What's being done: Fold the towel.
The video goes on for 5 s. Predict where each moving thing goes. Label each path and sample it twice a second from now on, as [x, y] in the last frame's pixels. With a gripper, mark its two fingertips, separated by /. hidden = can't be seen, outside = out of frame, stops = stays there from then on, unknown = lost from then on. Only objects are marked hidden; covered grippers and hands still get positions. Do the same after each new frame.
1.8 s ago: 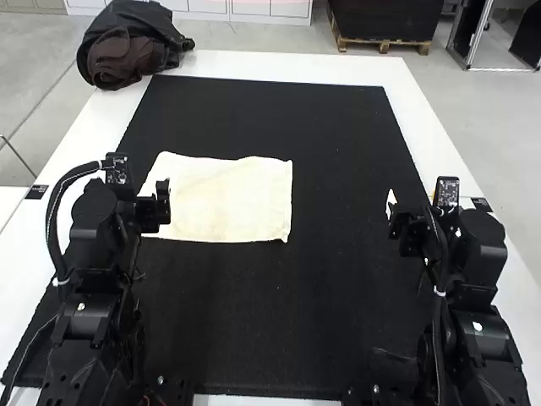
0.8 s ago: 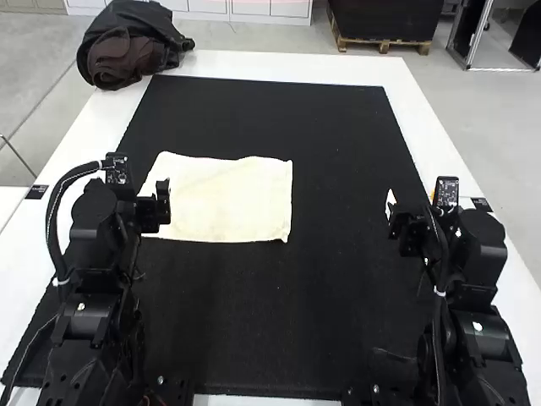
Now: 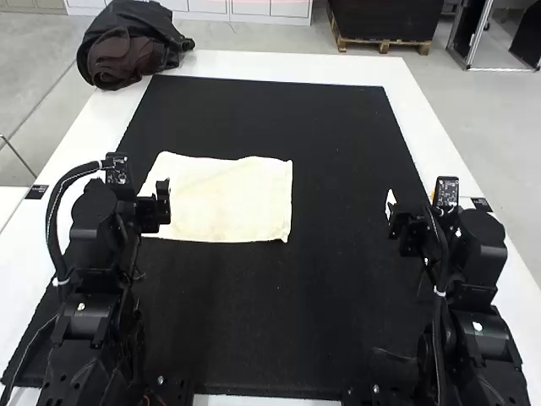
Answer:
robot's left gripper: [117, 171]/[162, 168] [117, 171]/[162, 168] [117, 172]/[163, 169] [116, 168]/[162, 166] [84, 78]/[142, 82] [108, 64]/[154, 68] [93, 136]/[136, 134] [107, 149]/[145, 147] [134, 159]/[167, 158] [139, 165]/[170, 165] [141, 163]/[170, 163]
robot's right gripper: [393, 192]/[435, 189] [393, 192]/[435, 189] [393, 192]/[435, 189] [393, 191]/[436, 181] [439, 102]/[498, 93] [398, 111]/[435, 113] [340, 155]/[369, 154] [318, 150]/[344, 151] [300, 155]/[324, 156] [294, 160]/[317, 161] [281, 164]/[303, 165]

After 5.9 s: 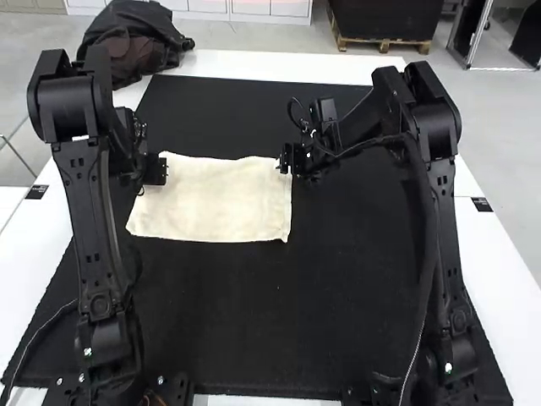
robot's left gripper: [137, 170]/[165, 168] [137, 170]/[165, 168] [160, 168]/[160, 168] [158, 167]/[158, 167] [154, 161]/[154, 161] [150, 155]/[150, 155] [147, 165]/[147, 165] [145, 153]/[145, 153] [145, 159]/[145, 159] [142, 169]/[142, 169] [137, 177]/[137, 177]
robot's right gripper: [275, 165]/[297, 166] [274, 166]/[296, 166] [284, 173]/[284, 173] [287, 173]/[287, 173] [288, 170]/[288, 170] [289, 156]/[289, 156] [290, 160]/[290, 160] [293, 163]/[293, 163] [295, 176]/[295, 176] [296, 181]/[296, 181] [296, 190]/[296, 190]

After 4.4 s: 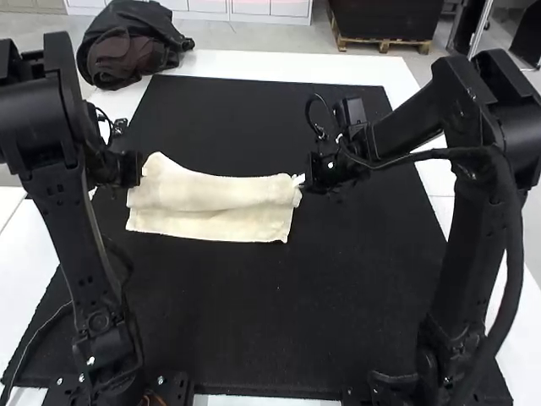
cream towel: [210, 203] [209, 205] [208, 211] [207, 217] [207, 221] [207, 222] [207, 222] [207, 222] [214, 220] [219, 214] [210, 212]
robot's left gripper: [144, 171]/[144, 171] [138, 176]/[138, 176] [137, 186]/[137, 186] [136, 195]/[136, 195] [105, 197]/[140, 196] [89, 189]/[126, 185] [88, 186]/[125, 181] [85, 181]/[124, 176] [84, 177]/[123, 171] [76, 170]/[116, 165] [75, 171]/[116, 166]
robot's right gripper: [296, 179]/[296, 179] [296, 186]/[296, 186] [296, 197]/[296, 197] [295, 209]/[295, 209] [283, 214]/[305, 213] [282, 207]/[304, 207] [277, 208]/[299, 207] [273, 219]/[292, 217] [283, 223]/[283, 223] [288, 191]/[288, 191] [249, 168]/[249, 168]

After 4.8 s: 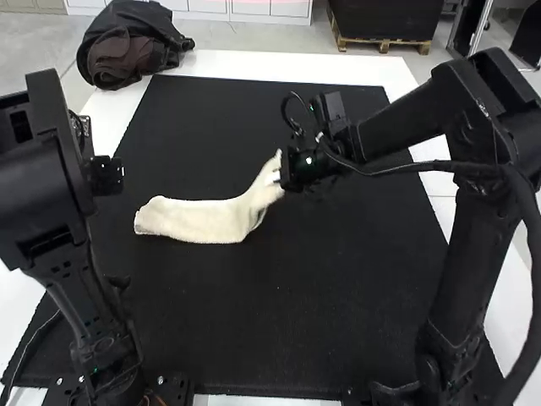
cream towel: [215, 211] [202, 213] [192, 214] [185, 213] [180, 214] [178, 215] [176, 217] stops
robot's left gripper: [76, 171]/[117, 166] [71, 173]/[113, 165] [68, 173]/[110, 165] [68, 175]/[110, 166] [71, 183]/[113, 174] [70, 183]/[113, 173] [68, 176]/[111, 167] [69, 181]/[113, 171] [69, 180]/[112, 170] [70, 183]/[113, 171] [70, 169]/[113, 157]
robot's right gripper: [268, 178]/[268, 178] [225, 184]/[225, 184] [199, 194]/[199, 194] [178, 191]/[178, 191] [166, 194]/[166, 194] [152, 194]/[156, 193] [132, 159]/[151, 158] [176, 176]/[176, 176] [169, 196]/[169, 196] [170, 219]/[170, 219] [163, 179]/[163, 179]

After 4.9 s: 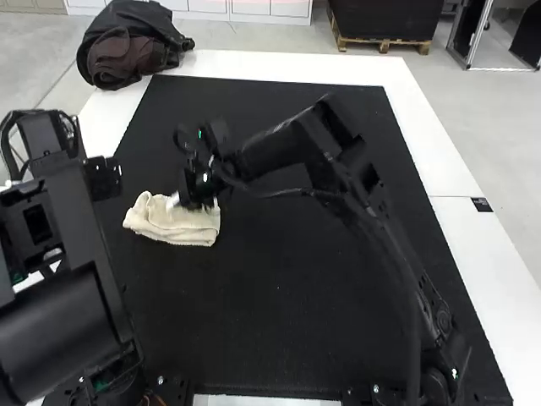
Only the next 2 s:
robot's left gripper: [70, 179]/[113, 167] [89, 82]/[134, 74] [92, 3]/outside outside [55, 14]/[127, 23]
robot's right gripper: [167, 204]/[167, 204] outside outside outside [511, 15]/outside

